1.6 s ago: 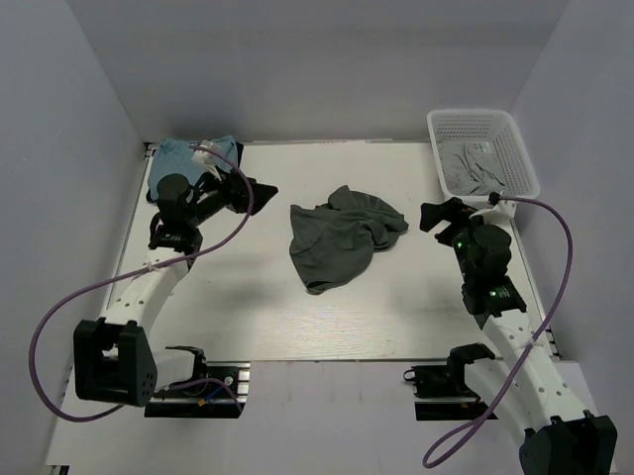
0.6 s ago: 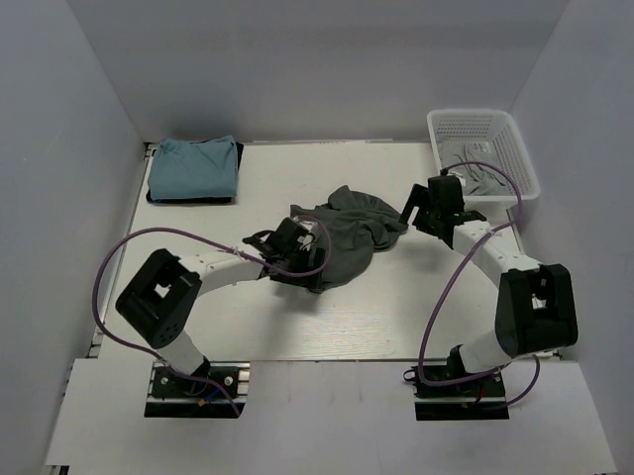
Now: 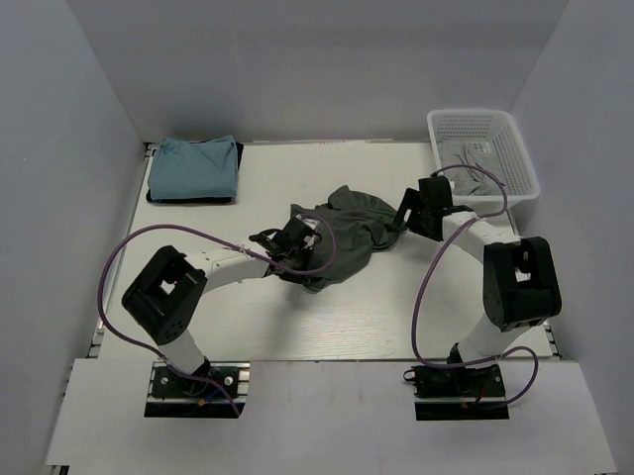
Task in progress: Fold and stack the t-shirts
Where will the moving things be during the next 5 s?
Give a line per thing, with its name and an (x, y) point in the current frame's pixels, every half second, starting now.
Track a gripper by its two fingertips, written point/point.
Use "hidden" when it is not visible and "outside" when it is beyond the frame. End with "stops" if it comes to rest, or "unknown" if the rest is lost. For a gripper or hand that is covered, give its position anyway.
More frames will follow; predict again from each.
dark green t-shirt: (342, 236) (347, 219) (352, 203) (344, 213) (339, 231) (335, 253) (331, 245) stops
robot's left gripper: (305, 280)/(305, 280) (298, 266)/(298, 266) (266, 177)/(266, 177) (170, 144)/(170, 144) (225, 152)/(225, 152) (220, 205)/(249, 197) (226, 200)/(257, 193) (227, 276)/(257, 265) (230, 326)/(258, 309) (243, 331)/(247, 328) (241, 331)/(241, 331)
robot's right gripper: (398, 222)/(424, 232) (404, 225)/(404, 225) (430, 172)/(430, 172) (508, 144)/(508, 144) (440, 147)/(440, 147) (382, 184)/(409, 187) (389, 203)/(417, 206) (389, 254)/(415, 263) (406, 273)/(431, 289) (411, 285)/(436, 303) (416, 298)/(437, 316)

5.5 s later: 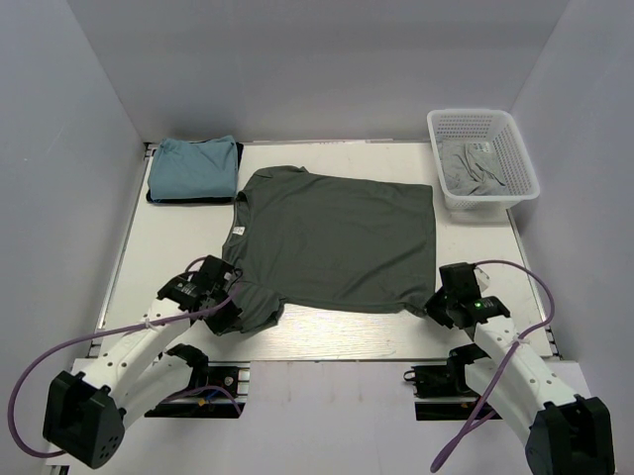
dark green t-shirt: (331, 244) (332, 240) (334, 233) (332, 221) (332, 217) (332, 217) (331, 217) (327, 217) (325, 217) (323, 225) (320, 249)
robot's left gripper: (240, 327)/(240, 327) (252, 290)/(252, 290) (257, 229)/(257, 229) (259, 199)/(259, 199) (241, 182)/(268, 175) (247, 197)/(276, 194) (255, 242)/(283, 237) (229, 232)/(257, 226) (236, 223)/(264, 215) (243, 232)/(271, 224) (230, 291)/(258, 276)
robot's right gripper: (426, 310)/(426, 310) (424, 296)/(424, 296) (424, 265)/(424, 265) (430, 230)/(430, 230) (430, 205)/(442, 215) (408, 207)/(434, 223) (392, 232)/(416, 245) (395, 239)/(419, 253) (397, 235)/(422, 248) (391, 238)/(416, 250) (402, 271)/(426, 286)

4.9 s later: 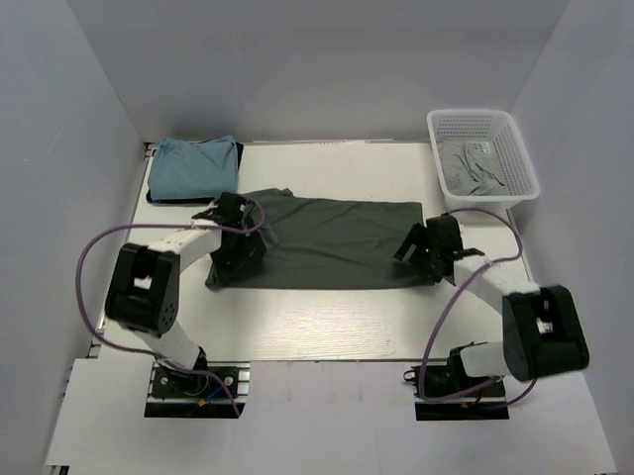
dark green t-shirt: (320, 243) (321, 264) (321, 276) (321, 276) (319, 270) (317, 266) stops
robot's left gripper: (233, 269)/(261, 256) (229, 267)/(257, 251) (235, 220)/(262, 209) (245, 234)/(265, 229) (253, 223)/(253, 223) (230, 208)/(252, 201) (261, 209)/(279, 208) (279, 206)/(279, 206) (261, 208)/(278, 208) (257, 216)/(261, 216) (257, 204)/(257, 204)
robot's right gripper: (397, 256)/(421, 270) (406, 267)/(433, 279) (401, 234)/(429, 246) (401, 237)/(429, 248) (394, 246)/(419, 258) (393, 243)/(417, 254) stops

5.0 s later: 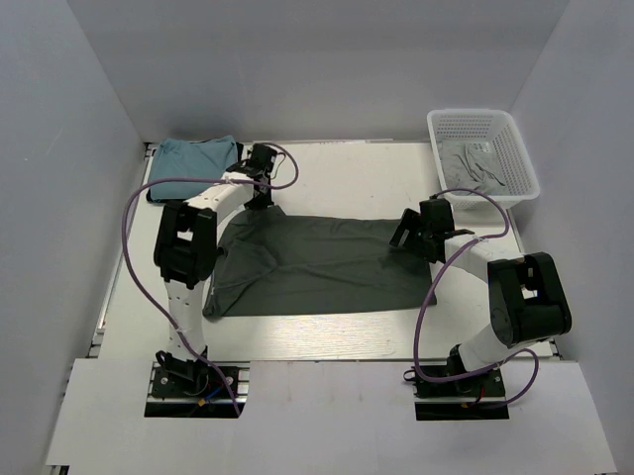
dark green t-shirt: (317, 264) (315, 248) (314, 244) (314, 245) (311, 241) (311, 241) (311, 244) (311, 274) stops
robot's left gripper: (258, 207)/(258, 207) (240, 173)/(269, 172) (244, 180)/(272, 180) (249, 190)/(275, 188) (242, 189)/(268, 181) (228, 204)/(257, 194) (228, 252)/(255, 240) (222, 286)/(250, 270) (232, 212)/(258, 200) (244, 219)/(262, 213) (240, 209)/(258, 204)
robot's right gripper: (391, 242)/(416, 253) (391, 242)/(416, 253) (391, 242)/(416, 253) (394, 245)/(419, 257) (398, 244)/(424, 254) (378, 263)/(405, 268) (375, 270)/(401, 277) (382, 288)/(410, 295) (379, 238)/(408, 245) (388, 240)/(417, 249) (388, 242)/(417, 249)

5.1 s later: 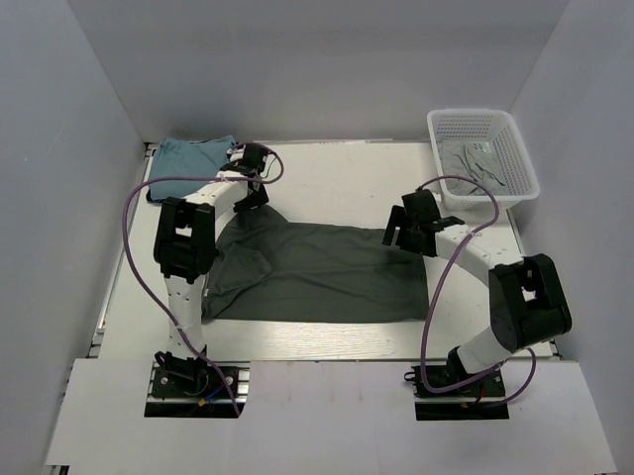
dark green t-shirt: (313, 270) (313, 269) (313, 269) (313, 269) (312, 270) (312, 276) (312, 279) stops
robot's left gripper: (240, 209)/(256, 204) (249, 206)/(249, 206) (247, 210)/(247, 210) (246, 208)/(246, 208) (235, 205)/(235, 205) (230, 230)/(230, 230) (230, 246)/(230, 246) (226, 286)/(227, 285) (214, 279)/(235, 260) (238, 270)/(246, 265) (244, 275)/(244, 275)
robot's right gripper: (388, 241)/(417, 249) (391, 236)/(420, 244) (399, 222)/(424, 230) (416, 230)/(417, 231) (416, 226)/(416, 226) (415, 231)/(415, 231) (415, 233)/(415, 233) (417, 250)/(418, 251) (413, 243)/(440, 258) (384, 246)/(410, 255) (380, 255)/(406, 264)

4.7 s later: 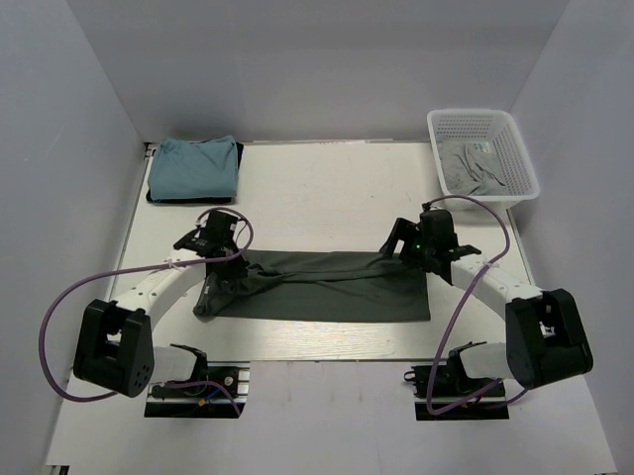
robot's left gripper: (245, 274)/(245, 274) (246, 254)/(246, 254) (251, 200)/(251, 200) (229, 264)/(229, 264) (227, 299)/(243, 290) (248, 264)/(272, 250) (259, 272)/(286, 261) (279, 269)/(306, 261) (291, 281)/(318, 278) (285, 291)/(316, 292) (276, 275)/(308, 278)

